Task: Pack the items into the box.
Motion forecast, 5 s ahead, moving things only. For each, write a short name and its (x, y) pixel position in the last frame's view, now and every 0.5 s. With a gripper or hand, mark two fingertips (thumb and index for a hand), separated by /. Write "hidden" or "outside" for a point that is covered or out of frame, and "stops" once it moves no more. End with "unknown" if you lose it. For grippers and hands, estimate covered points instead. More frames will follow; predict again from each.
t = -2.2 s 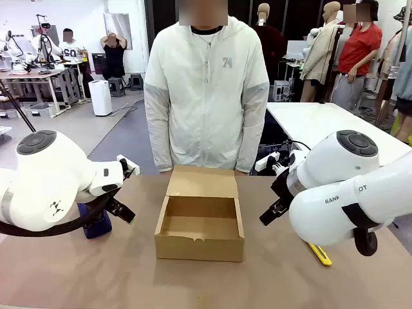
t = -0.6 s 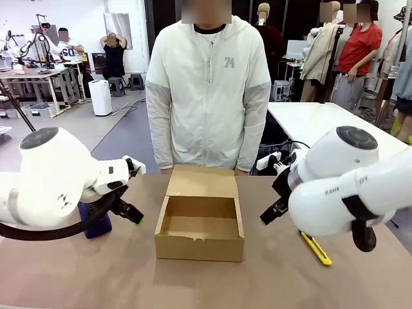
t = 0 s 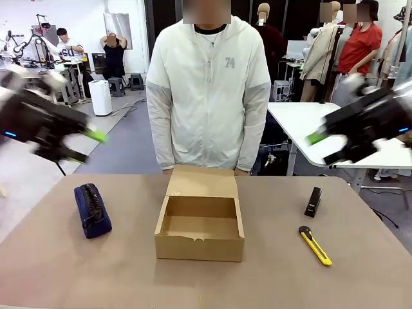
hand on the left: (174, 178)/(170, 185) (175, 174)/(172, 180) (176, 170)/(173, 176) (174, 171)/(171, 177) (172, 172)/(169, 179) (166, 175)/(163, 182) (162, 178)/(159, 185) (167, 180)/(163, 186) (172, 182)/(169, 187) stops
hand on the right: (235, 178)/(239, 185) (233, 174)/(237, 180) (232, 170)/(236, 176) (251, 172)/(262, 180) (270, 175)/(288, 185) (279, 175)/(302, 185) (277, 173)/(300, 182) (258, 175)/(270, 183) (245, 178)/(248, 185) (244, 181)/(247, 187) (243, 182)/(246, 187)
robot's left gripper: (107, 142)/(91, 161) outside outside outside stops
robot's right gripper: (323, 165)/(307, 145) outside outside outside outside outside (339, 182)/(314, 170) (332, 189)/(306, 187) (338, 194)/(310, 194) (329, 195)/(303, 195) (329, 194)/(303, 194)

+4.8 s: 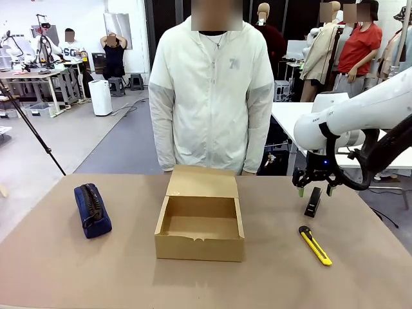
black stapler: (313, 202) (313, 202) (313, 202) (313, 202) (313, 202) (313, 202) (315, 199) (316, 194) (320, 181) (324, 167) (268, 159)
robot's right gripper: (328, 195)/(302, 195) (327, 196)/(301, 191) (321, 196)/(299, 184) (328, 203)/(305, 194) (326, 216)/(304, 206) (319, 211)/(307, 206) (318, 212)/(309, 208) (323, 198)/(313, 195) (351, 182)/(338, 178) (339, 179)/(327, 176) (265, 161)/(255, 161)

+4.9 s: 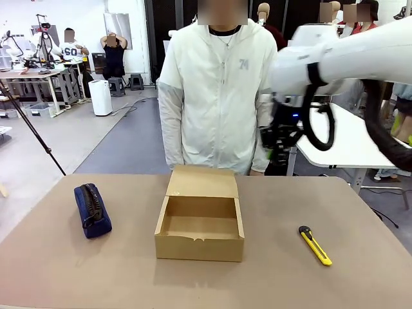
black stapler: (280, 154) (218, 179) (203, 195) (203, 212) (204, 225) (204, 229) stops
hand on the right: (250, 181)/(253, 187) (239, 181)/(243, 187) outside outside outside outside outside (242, 182)/(245, 188) (242, 182)/(245, 188) (243, 182)/(246, 188) (236, 157)/(231, 162)
robot's right gripper: (281, 158)/(270, 158) (219, 184)/(212, 189) (205, 199)/(201, 206) (209, 223)/(205, 230) (211, 219)/(205, 230) (212, 215)/(203, 232) (218, 193)/(205, 205) (276, 159)/(256, 147) (348, 164)/(338, 130) (365, 168)/(370, 133) (365, 168)/(368, 132)

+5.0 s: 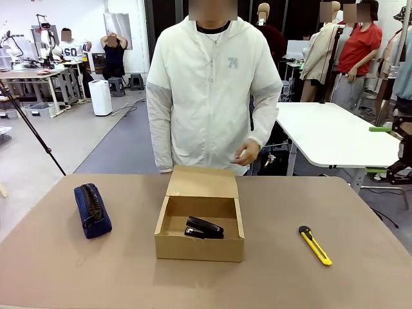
hand on the left: (172, 182)/(168, 188) (166, 181)/(162, 187) (158, 181)/(154, 187) (152, 182)/(148, 188) (154, 183)/(150, 189) (164, 182)/(160, 188) (171, 182)/(167, 188) (174, 182)/(171, 188) (174, 182)/(170, 188) outside outside
hand on the right: (236, 157)/(231, 162) (261, 180)/(273, 190) (275, 195)/(298, 208) (274, 195)/(297, 207) (273, 192)/(294, 204) (268, 183)/(284, 195) (250, 175)/(256, 184) (244, 180)/(248, 186) (243, 182)/(247, 188) outside outside
robot's right gripper: (365, 168)/(368, 132) (366, 168)/(369, 132) (366, 168)/(369, 132) (361, 179)/(358, 143) (330, 209)/(302, 193) (341, 214)/(308, 208) (339, 227)/(307, 226) (334, 240)/(305, 241) (330, 243)/(301, 245) (328, 244)/(301, 247) (321, 245)/(306, 246)

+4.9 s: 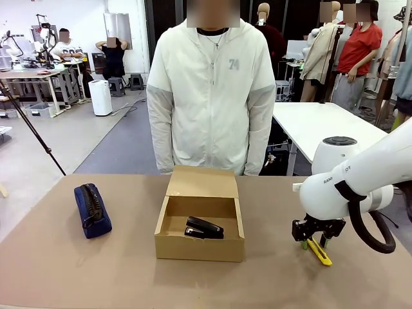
yellow utility knife: (315, 245) (313, 241) (311, 237) (310, 226) (309, 206) (308, 185) (245, 191) (196, 200) (203, 212) (202, 223) (203, 223)
robot's right gripper: (322, 245)/(304, 247) (318, 245)/(310, 245) (318, 245)/(309, 246) (319, 211)/(311, 210) (328, 196)/(319, 195) (313, 186)/(305, 186) (224, 176)/(219, 179) (196, 199)/(195, 205) (203, 211)/(202, 217) (203, 208)/(202, 217) (206, 201)/(203, 218)

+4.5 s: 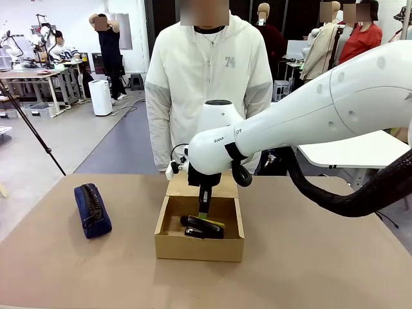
hand on the left: (171, 182)/(167, 187) (172, 181)/(168, 187) (173, 181)/(170, 186) (174, 180)/(171, 186) (175, 180)/(172, 186) (175, 179)/(171, 185) (173, 175)/(169, 182) (140, 158)/(128, 165) (120, 158)/(103, 169) (117, 162)/(100, 176) (118, 162)/(101, 175)
hand on the right: outside outside outside (241, 180)/(245, 186) (241, 180)/(245, 186) (240, 180)/(244, 186) (236, 181)/(240, 187) (229, 180)/(233, 186) (227, 180)/(231, 186) (228, 181)/(232, 187) outside
robot's left gripper: outside outside outside outside outside outside outside outside outside outside (8, 143)/outside
robot's right gripper: (203, 208)/(202, 217) (206, 201)/(203, 218) (216, 185)/(209, 201) (262, 166)/(251, 171) (331, 174)/(322, 155) (350, 165)/(352, 136) (348, 167)/(347, 139) stops

